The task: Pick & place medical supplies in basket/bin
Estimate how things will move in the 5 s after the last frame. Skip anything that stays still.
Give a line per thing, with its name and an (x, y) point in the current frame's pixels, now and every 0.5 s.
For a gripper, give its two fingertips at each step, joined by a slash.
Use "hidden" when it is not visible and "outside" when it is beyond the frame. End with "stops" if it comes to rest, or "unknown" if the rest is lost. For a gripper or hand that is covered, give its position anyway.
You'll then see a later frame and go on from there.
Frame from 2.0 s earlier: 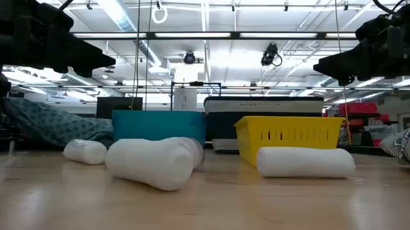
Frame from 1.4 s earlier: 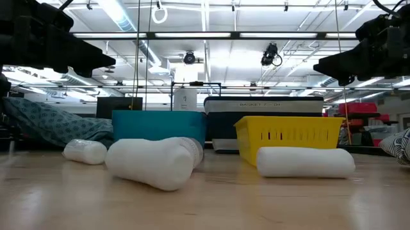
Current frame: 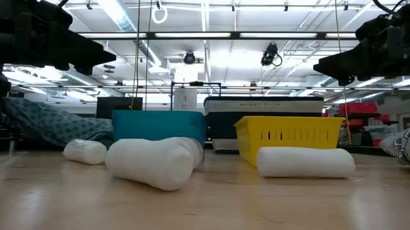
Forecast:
teal patterned gown: (56, 125) (56, 125) (56, 125) (56, 125) (56, 125) (56, 126) (56, 126) (55, 127) (53, 127) (61, 118) (72, 108)
teal plastic bin: (159, 133) (159, 133) (159, 133) (159, 133) (159, 133) (159, 133) (159, 133) (157, 133) (152, 133) (149, 133) (148, 133)
robot's left gripper: (116, 57)/(103, 49) (116, 54)/(104, 45) (116, 52)/(104, 40) (118, 43)/(108, 27) (128, 68)/(120, 63) (95, 102)/(80, 107) (88, 117)/(70, 127) (82, 131)/(60, 144) (69, 141)/(63, 145) (77, 114)/(77, 115) (86, 83)/(86, 84)
robot's right gripper: (319, 63)/(313, 68) (319, 63)/(313, 68) (318, 59)/(313, 68) (317, 65)/(312, 73) (313, 85)/(306, 93) (313, 91)/(303, 99) stops

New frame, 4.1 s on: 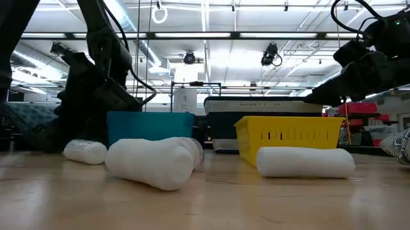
teal patterned gown: (53, 127) (63, 116) (74, 106) (85, 96) (85, 96) (91, 89) (141, 68) (202, 43) (242, 60) (256, 76) (268, 89)
robot's left gripper: (67, 141)/(66, 142) (82, 109)/(81, 109) (88, 80)/(88, 81) (95, 73)/(95, 74) (95, 73)/(95, 73) (102, 66)/(102, 67) (141, 31)/(141, 31) (190, 13)/(191, 13) (232, 43)/(232, 43) (236, 89)/(236, 89) (234, 90)/(237, 91)
robot's right gripper: (312, 92)/(303, 100) (312, 92)/(303, 100) (312, 91)/(303, 100) (310, 73)/(300, 84) (306, 55)/(303, 58) (315, 59)/(315, 60) (318, 58)/(318, 58) stops

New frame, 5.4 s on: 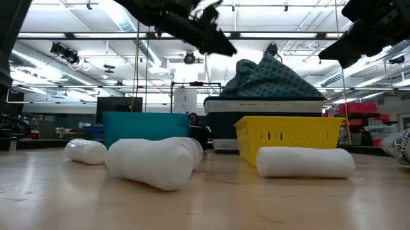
teal patterned gown: (268, 88) (268, 88) (268, 89) (269, 95) (270, 104) stops
robot's left gripper: (232, 52)/(236, 49) (247, 37)/(246, 30) (273, 51)/(274, 46) (269, 75)/(271, 75) (254, 110)/(254, 110) (271, 68)/(272, 67) (233, 0)/outside (174, 31)/(172, 28) (161, 44)/(158, 40) stops
robot's right gripper: (320, 56)/(319, 57) (313, 53)/(310, 59) (307, 42)/(306, 48) (306, 41)/(306, 46) (306, 40)/(305, 45) (308, 38)/(305, 44) (321, 18)/(309, 31) (335, 29)/(326, 43) (343, 65)/(335, 82) outside outside

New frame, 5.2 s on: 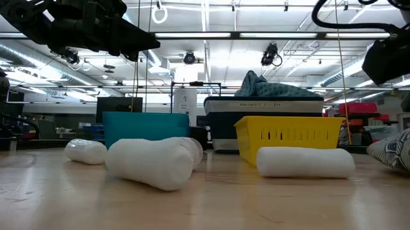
grey diamond-patterned gown: (400, 151) (406, 153) (406, 139) (395, 99) (370, 68) (316, 59) (270, 40) (263, 36) (261, 39) (266, 54) (271, 69)
plastic bottle with green and pink label: hidden hidden hidden hidden (371, 183) (291, 195) (226, 190) (229, 188) stops
robot's right gripper: outside outside outside outside outside outside outside outside outside (266, 6)/(266, 6) (276, 7)/(276, 7)

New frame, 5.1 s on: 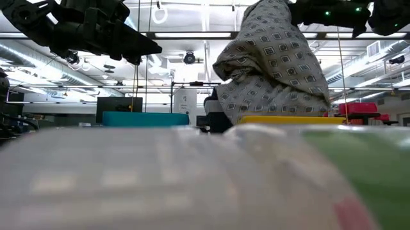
grey diamond-patterned gown: (272, 72) (274, 82) (275, 95) (276, 101) (273, 100) (273, 100) (275, 102) stops
robot's right gripper: (279, 6)/(279, 6) (269, 25)/(269, 25) (251, 93)/(251, 93) (250, 111)/(250, 111) (249, 89)/(255, 89) (245, 66)/(246, 67) (244, 103)/(244, 103) (257, 131)/(257, 131) (247, 116)/(247, 116) (268, 147)/(268, 147) (263, 144)/(263, 144)

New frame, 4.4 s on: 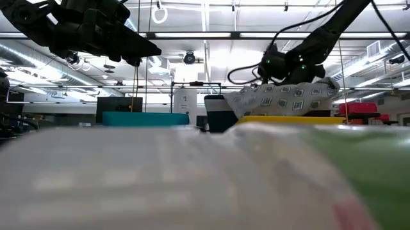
grey diamond-patterned gown: (277, 105) (274, 105) (270, 104) (268, 104) (268, 104) (268, 104) (266, 102) (263, 99) (261, 96) (261, 94) (264, 94)
navy and white basket: (266, 123) (263, 124) (260, 124) stops
robot's right gripper: (267, 143)/(267, 143) (269, 152)/(269, 152) (249, 110)/(250, 111) (248, 75)/(250, 76) (279, 68)/(275, 65) (316, 93)/(305, 81) (309, 101)/(299, 85) (291, 71)/(291, 70) (276, 70)/(276, 70) (273, 107)/(273, 107) (260, 76)/(264, 69)

